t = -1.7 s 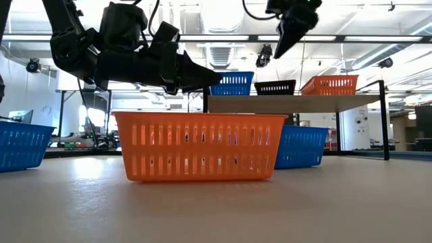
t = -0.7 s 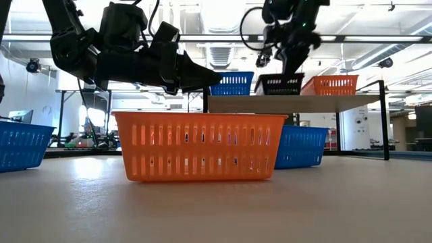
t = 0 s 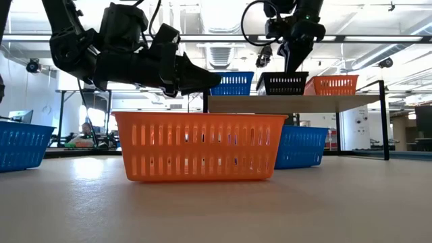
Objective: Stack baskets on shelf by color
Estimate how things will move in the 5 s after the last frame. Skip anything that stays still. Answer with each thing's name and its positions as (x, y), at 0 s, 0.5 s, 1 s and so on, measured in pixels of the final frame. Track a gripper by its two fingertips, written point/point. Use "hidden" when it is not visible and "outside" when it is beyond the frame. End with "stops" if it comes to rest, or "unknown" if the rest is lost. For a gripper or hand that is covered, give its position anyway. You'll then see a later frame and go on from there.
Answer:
robot's left gripper: (218, 83)/(220, 80) (218, 84)/(220, 81) (218, 84)/(220, 81) (218, 84)/(220, 81) (217, 85)/(219, 82) (217, 85)/(219, 82) (217, 85)/(219, 82) (217, 85)/(219, 81) (214, 79)/(214, 75) (196, 72)/(197, 69) (203, 99)/(205, 99)
robot's right gripper: (288, 75)/(287, 76) (318, 56)/(317, 56) (330, 75)/(329, 75) (329, 79)/(328, 79) (330, 80)/(329, 80) (340, 75)/(340, 75) (344, 74)/(342, 74) (337, 55)/(337, 57) (324, 35)/(322, 38) (316, 95)/(309, 96) (305, 134)/(295, 130)

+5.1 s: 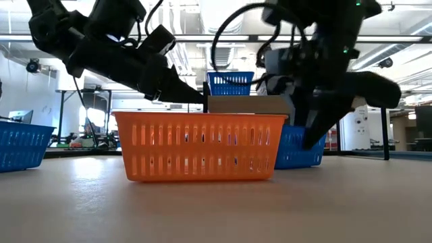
blue plastic basket: (292, 146) (268, 113) (244, 79) (233, 64) (234, 75) (234, 82) stops
robot's left gripper: (203, 100)/(205, 100) (200, 103)/(202, 104) (196, 109)/(197, 110) (195, 109)/(197, 110) (195, 109)/(197, 110) (195, 109)/(197, 110) (196, 109)/(197, 110) (197, 105)/(198, 107) (204, 116)/(206, 119) (206, 118)/(207, 121) (208, 115)/(210, 115)
robot's right gripper: (303, 140)/(296, 137) (295, 58)/(295, 58) (238, 15)/(238, 15) (239, 60)/(239, 60) (239, 68)/(239, 68) (262, 52)/(262, 54) outside outside outside outside (340, 61)/(340, 61)

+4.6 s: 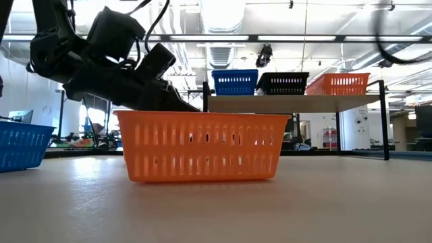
black plastic basket: hidden hidden (281, 59) (282, 61) (283, 65) (283, 79) (288, 81) (288, 81) (286, 82) stops
robot's right gripper: outside (310, 43)/(310, 43) (273, 45)/(273, 45) (281, 60)/(281, 60) (281, 61)/(281, 61) (280, 62)/(279, 63) (285, 76)/(284, 76) (291, 74)/(290, 74) (286, 76)/(285, 76) (258, 60)/(258, 61) (241, 74)/(241, 74)

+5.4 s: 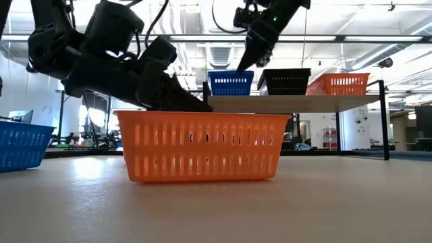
orange plastic basket: hidden hidden hidden hidden hidden hidden (222, 16) (271, 53) (353, 113) (358, 146) (358, 146)
robot's left gripper: (209, 113)/(211, 111) (215, 89)/(217, 85) (214, 87)/(216, 83) (196, 66)/(194, 64) (151, 110)/(149, 112) (158, 135)/(156, 137) (159, 40)/(159, 39) (255, 27)/(255, 27) (333, 88)/(333, 88) (345, 90)/(348, 93) (279, 95)/(281, 96)
robot's right gripper: (243, 68)/(242, 69) (243, 69)/(243, 69) (249, 70)/(248, 70) (265, 53)/(263, 56) (303, 84)/(304, 84) (311, 77)/(311, 78) (351, 90)/(350, 92) outside outside (424, 81)/(423, 83) (368, 87)/(371, 93)

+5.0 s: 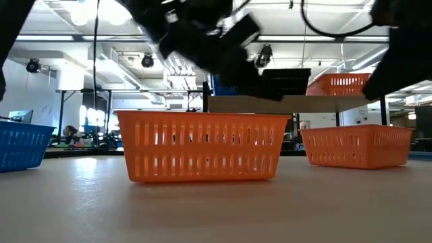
orange plastic basket: (358, 146) (355, 143) (351, 141) (354, 120) (346, 93) (337, 67) (337, 68) (337, 81) stops
robot's left gripper: (279, 95)/(281, 96) (238, 87)/(238, 85) (238, 86)/(239, 84) (238, 87)/(238, 86) (239, 85)/(240, 84) (239, 85)/(240, 84) (240, 84)/(241, 82) (240, 84)/(241, 82) (236, 84)/(236, 82) (165, 107)/(155, 106) (71, 83)/(61, 75)
robot's right gripper: (368, 87)/(371, 93) (317, 104)/(326, 112) (337, 142)/(340, 141) (390, 87)/(390, 87) (329, 11)/(329, 11) (346, 51)/(346, 51) (350, 63)/(350, 63) (351, 60)/(345, 59) (329, 60)/(327, 64) (298, 73)/(295, 78) (270, 104)/(270, 105)

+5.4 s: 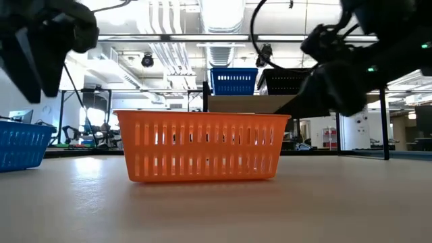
blue plastic basket: (9, 146) (21, 139) (60, 123) (138, 95) (216, 68) (231, 70) (231, 77) stops
robot's left gripper: (34, 100)/(48, 94) (13, 140)/(26, 142) (60, 66)/(60, 66) outside (234, 46)/(234, 46) (230, 59)/(231, 60) (216, 25)/(218, 25) (138, 85)/(139, 85) (117, 143)/(113, 146) (121, 160)/(113, 159) (150, 144)/(144, 139)
robot's right gripper: (277, 109)/(278, 109) (314, 101)/(313, 102) (401, 105)/(398, 106) (401, 114)/(398, 114) (399, 110)/(396, 110) (399, 111)/(396, 111) (389, 110)/(387, 109) (369, 110)/(367, 110) (363, 104)/(362, 105) (380, 155)/(375, 154) (292, 141)/(292, 140)

